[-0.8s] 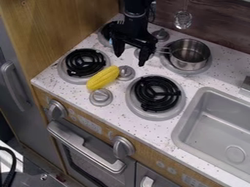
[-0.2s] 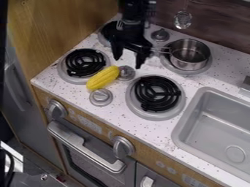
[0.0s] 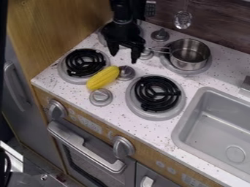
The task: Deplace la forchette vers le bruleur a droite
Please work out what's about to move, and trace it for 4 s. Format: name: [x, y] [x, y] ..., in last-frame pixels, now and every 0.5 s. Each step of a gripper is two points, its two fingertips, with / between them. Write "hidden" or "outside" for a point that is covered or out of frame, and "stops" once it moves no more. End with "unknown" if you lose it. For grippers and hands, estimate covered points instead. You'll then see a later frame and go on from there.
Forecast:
white spatula with blue handle: [120, 30] [120, 30] [120, 30] [121, 31] [122, 31] [128, 43] [145, 64] [157, 78] [157, 86]
black robot gripper: [113, 55]/[134, 63] [103, 42]/[122, 48] [104, 44]/[122, 49] [106, 47]/[120, 51] [108, 50]/[117, 53] [111, 65]/[119, 68] [125, 85]/[133, 89] [135, 97]/[144, 102] [129, 93]/[148, 105]

